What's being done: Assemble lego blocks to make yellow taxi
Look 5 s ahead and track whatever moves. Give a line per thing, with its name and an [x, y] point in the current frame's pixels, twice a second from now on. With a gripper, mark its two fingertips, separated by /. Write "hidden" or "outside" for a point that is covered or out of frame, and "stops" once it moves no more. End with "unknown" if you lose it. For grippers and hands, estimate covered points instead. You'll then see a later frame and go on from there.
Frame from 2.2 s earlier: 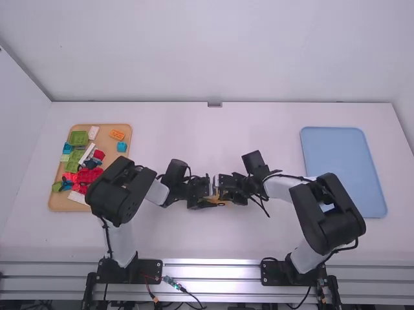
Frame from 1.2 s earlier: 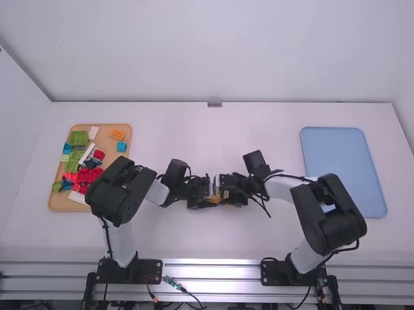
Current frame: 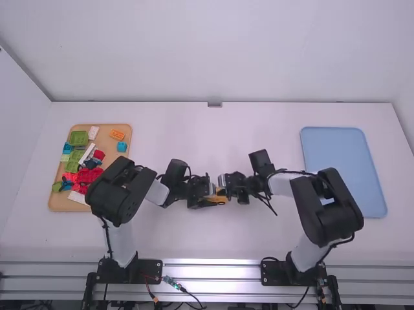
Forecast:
robot's left gripper: [216, 189]/[216, 203] [215, 188]/[216, 202] [216, 189]/[216, 203] [216, 189]/[216, 203] [215, 184]/[217, 208] [204, 176]/[208, 201] [180, 166]/[190, 193] [141, 136]/[167, 149] [108, 117]/[134, 111] [99, 119]/[120, 104] [109, 131]/[129, 118]
robot's right gripper: [218, 194]/[218, 194] [215, 192]/[215, 192] [219, 188]/[219, 188] [235, 177]/[237, 171] [239, 183]/[253, 163] [242, 181]/[258, 162] stops

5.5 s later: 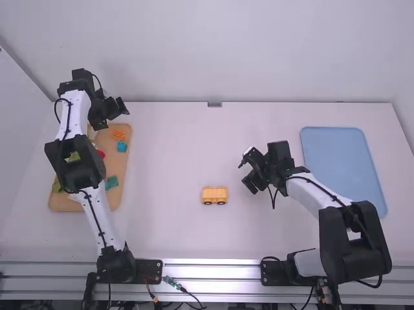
orange-yellow lego brick: [117, 134] [117, 134] [117, 134] [117, 134] [117, 134] [116, 133] [117, 125] [144, 131] [185, 148] [203, 164] [209, 169]
robot's left gripper: [108, 125]/[128, 113] [108, 128]/[128, 116] [108, 138]/[125, 125] [112, 142]/[124, 131] [116, 140]/[121, 135] [116, 140]/[120, 136] [112, 128]/[116, 123] [135, 122]/[140, 119] [182, 145]/[186, 147] [202, 162]/[203, 167] [211, 169]/[211, 175]
robot's right gripper: [242, 180]/[258, 162] [242, 181]/[258, 162] [242, 181]/[258, 162] [242, 181]/[258, 162] [242, 182]/[258, 163] [243, 182]/[258, 164] [239, 176]/[255, 158] [230, 162]/[249, 148] [220, 163]/[233, 145] [217, 176]/[216, 158] [214, 177]/[211, 163]

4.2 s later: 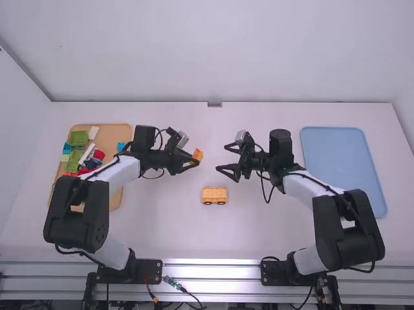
orange-yellow lego brick: [197, 156] [206, 169] [211, 169] [211, 169] [212, 170] [212, 167] [225, 173] [244, 186] [248, 193] [249, 195] hidden
robot's left gripper: [195, 159]/[198, 162] [207, 168]/[207, 174] [211, 169]/[211, 175] [211, 169]/[211, 175] [213, 171]/[213, 177] [210, 160]/[213, 182] [196, 172]/[203, 187] [192, 158]/[196, 181] [188, 156]/[193, 179] stops
robot's right gripper: [217, 169]/[223, 149] [215, 177]/[213, 160] [214, 176]/[212, 165] [214, 178]/[211, 166] [212, 173]/[211, 169] [211, 170]/[211, 165] [221, 171]/[224, 167] [244, 185]/[247, 180] [244, 195]/[246, 189] stops

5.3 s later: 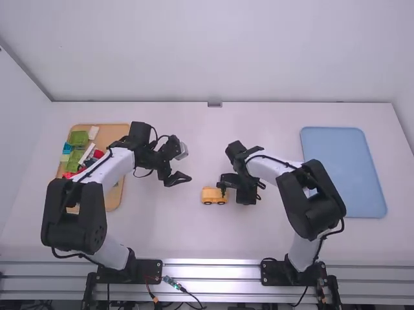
orange-yellow lego brick: hidden [249, 195] [249, 196] [249, 195] [249, 194] [249, 194] [249, 194] [249, 193] [248, 191] [248, 190] [244, 187]
robot's left gripper: [185, 156]/[190, 178] [186, 155]/[191, 177] [191, 162]/[192, 187] [203, 173]/[202, 201] [203, 179]/[203, 205] [203, 178]/[203, 205] [204, 178]/[203, 205] [203, 178]/[203, 205] [204, 178]/[203, 204] [214, 180]/[213, 205] [215, 179]/[214, 204]
robot's right gripper: [245, 204]/[246, 183] [244, 202]/[245, 178] [246, 190]/[251, 164] [245, 200]/[250, 175] [247, 201]/[250, 181] [247, 203]/[249, 185] [246, 201]/[247, 189] [247, 197]/[247, 188] [247, 199]/[247, 192] [247, 193]/[246, 186] [247, 185]/[247, 178]

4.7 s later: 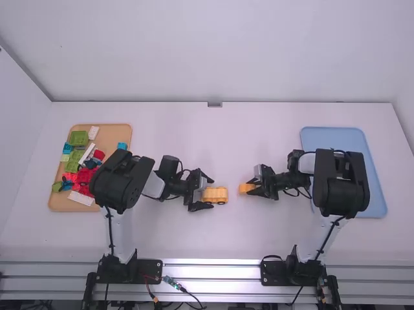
orange-yellow lego brick: [248, 189] [241, 187] [235, 187] [228, 191] [226, 191] [222, 191] [218, 191] stops
robot's right gripper: [247, 191]/[247, 184] [242, 180]/[242, 173] [234, 190]/[235, 183] [227, 194]/[227, 186] [226, 194]/[226, 186] [222, 196]/[222, 188] [217, 193]/[217, 185] [216, 194]/[216, 186] [213, 195]/[213, 188] stops

